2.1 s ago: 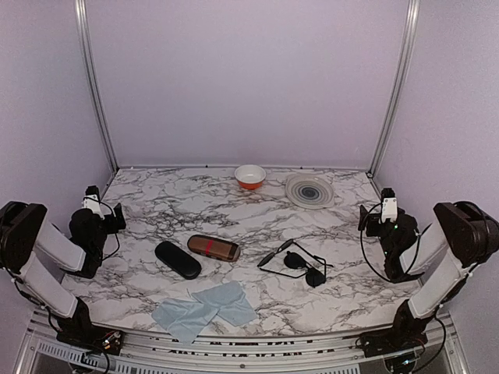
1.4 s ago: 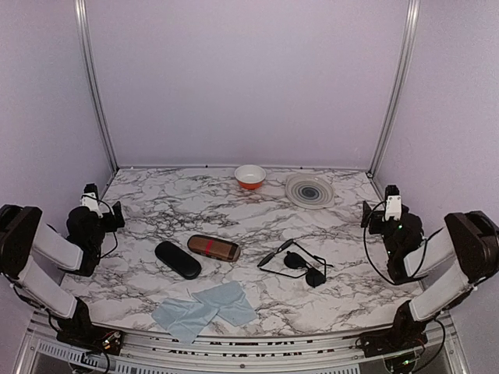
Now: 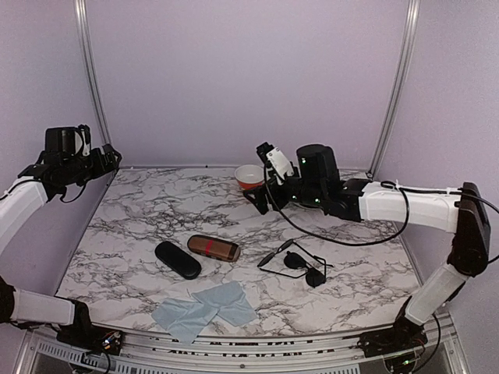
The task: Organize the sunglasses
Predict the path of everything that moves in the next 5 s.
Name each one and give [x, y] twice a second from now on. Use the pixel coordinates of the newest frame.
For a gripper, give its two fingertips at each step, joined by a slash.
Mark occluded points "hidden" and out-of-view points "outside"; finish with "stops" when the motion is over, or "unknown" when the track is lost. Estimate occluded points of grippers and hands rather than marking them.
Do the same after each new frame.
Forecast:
black glasses case: [178, 259] [178, 259] [178, 259] [178, 259] [177, 261] [177, 262] [173, 249] [200, 229] [231, 234] [230, 254] [230, 265]
robot's left gripper: [95, 168]/[120, 156] [84, 177]/[111, 168] [81, 180]/[109, 171] [81, 180]/[109, 172] [82, 180]/[110, 172] [83, 180]/[110, 172] [86, 181]/[113, 173] [100, 174]/[124, 167] [159, 165]/[181, 178] [198, 208]/[204, 235] [213, 240]/[214, 273]
robot's right gripper: [244, 194]/[267, 176] [181, 254]/[197, 232] [178, 277]/[193, 255] [176, 275]/[191, 254] [178, 278]/[193, 257] [179, 274]/[190, 260] [176, 266]/[187, 251] [205, 237]/[217, 221] [241, 248]/[248, 227] [247, 278]/[245, 256] [247, 280]/[242, 258]

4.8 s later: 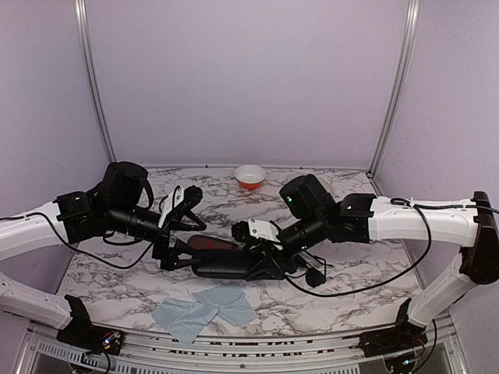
black glasses case: [230, 264] [230, 267] [230, 270] [229, 270] [230, 269] [229, 261] [219, 226] [218, 172] [230, 157] [231, 166] [229, 167]
robot's left gripper: [205, 229]/[207, 260] [219, 253]/[219, 282] [220, 257]/[221, 285] [220, 254]/[222, 287] [217, 252]/[219, 285] [217, 255]/[218, 278] [205, 223]/[213, 243] [204, 175]/[214, 190] [215, 162]/[215, 177] [218, 173]/[213, 188] [218, 174]/[213, 190]
robot's right gripper: [245, 278]/[242, 256] [244, 281]/[240, 259] [245, 282]/[240, 261] [246, 283]/[241, 262] [248, 280]/[243, 259] [247, 277]/[242, 255] [256, 245]/[265, 207] [244, 208]/[254, 185] [240, 197]/[238, 172] [237, 185]/[235, 162] [234, 180]/[232, 162]

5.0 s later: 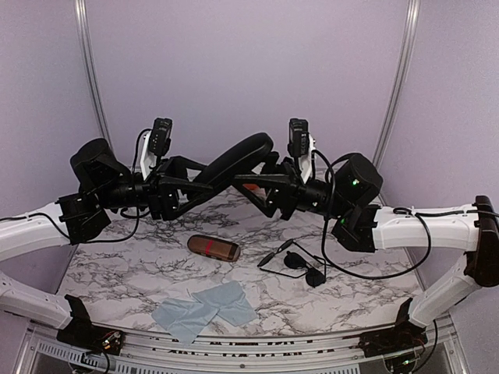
black glasses case: [229, 168] [229, 168] [228, 172] [221, 199] [215, 209] [216, 215] [217, 214] [217, 211] [218, 208] [221, 210] [225, 208]
robot's left gripper: [218, 174]/[213, 191] [217, 174]/[214, 191] [218, 174]/[215, 196] [215, 194]/[215, 223] [212, 203]/[212, 230] [211, 200]/[210, 229] [211, 200]/[210, 231] [210, 201]/[211, 232] [211, 206]/[212, 230] [213, 209]/[212, 230] [217, 210]/[213, 229]
robot's right gripper: [234, 181]/[232, 162] [231, 182]/[230, 163] [230, 182]/[229, 166] [218, 216]/[220, 198] [213, 222]/[215, 203] [214, 229]/[216, 210] [214, 229]/[216, 210] [216, 224]/[217, 204] [216, 222]/[218, 202] [221, 220]/[221, 201] [231, 220]/[225, 200]

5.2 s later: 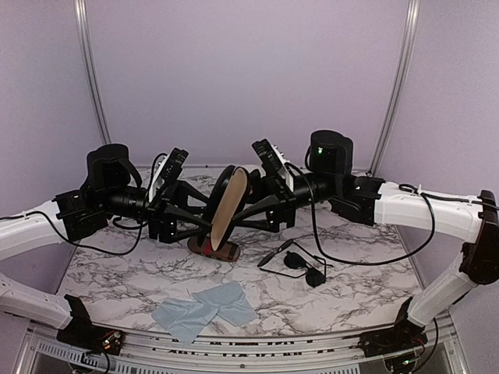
black glasses case: [227, 207] [226, 214] [227, 218] [228, 212] [230, 190] [230, 203] [231, 238] [234, 257] [234, 264] [233, 268] [240, 276]
robot's left gripper: [217, 210]/[211, 229] [216, 217]/[205, 235] [217, 221]/[204, 239] [216, 221]/[201, 238] [213, 197]/[208, 209] [218, 202]/[221, 208] [218, 239]/[222, 244] [222, 258]/[226, 261] [223, 260]/[226, 264] [221, 265]/[224, 267] [217, 258]/[225, 262]
robot's right gripper: [232, 219]/[224, 199] [239, 227]/[224, 205] [243, 234]/[226, 209] [249, 231]/[230, 198] [275, 217]/[271, 181] [280, 202]/[292, 182] [271, 222]/[283, 197] [259, 240]/[264, 211] [252, 242]/[253, 227] [249, 241]/[249, 237] [253, 244]/[253, 241]

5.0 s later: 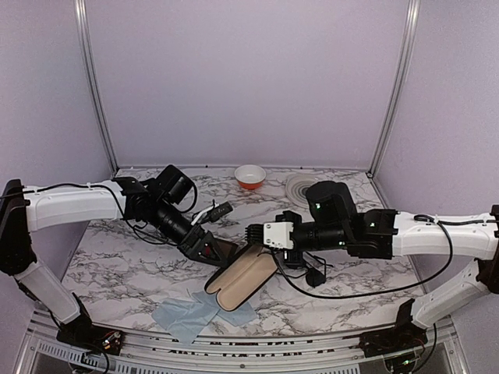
black glasses case: [241, 277] [232, 265] [217, 258] [219, 255] [221, 252] stops
brown glasses case with red stripe: [214, 248] [214, 248] [214, 246] [215, 243] [216, 240] stops
robot's left gripper: [218, 260]/[226, 264] [182, 205]/[201, 213] [129, 173]/[160, 180] [124, 170]/[156, 177] [125, 170]/[156, 178] [124, 171]/[156, 178] [124, 171]/[156, 178] [125, 172]/[157, 179] [127, 172]/[158, 180] stops
robot's right gripper: [253, 244]/[253, 241] [252, 237]/[253, 235] [234, 241]/[235, 240] [229, 250]/[230, 249] [243, 243]/[244, 242] [245, 242]/[246, 241] [244, 246]/[250, 241] [238, 246]/[245, 240] [218, 264]/[222, 258] [221, 271]/[224, 266] [220, 268]/[223, 263]

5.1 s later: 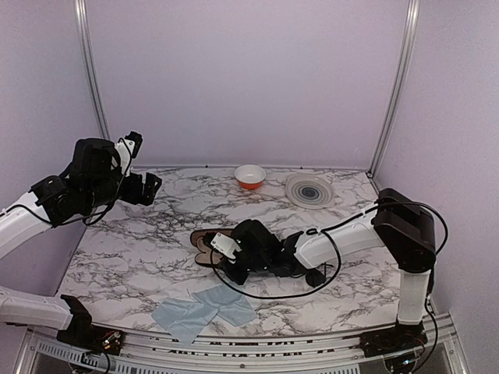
robot's left gripper: [130, 173]/[160, 182] [130, 173]/[161, 182] [130, 174]/[161, 182] [131, 174]/[161, 182] [131, 174]/[161, 182] [129, 172]/[159, 181] [123, 176]/[154, 184] [127, 185]/[157, 194] [127, 186]/[157, 196] [130, 188]/[159, 198] [162, 205]/[182, 221]
robot's right gripper: [220, 266]/[223, 261] [220, 266]/[223, 261] [223, 267]/[226, 261] [221, 267]/[226, 259] [214, 249]/[221, 238] [248, 211]/[259, 199] [297, 197]/[308, 189] [300, 227]/[308, 221] [301, 241]/[307, 236] [297, 247]/[303, 242] [287, 222]/[295, 215]

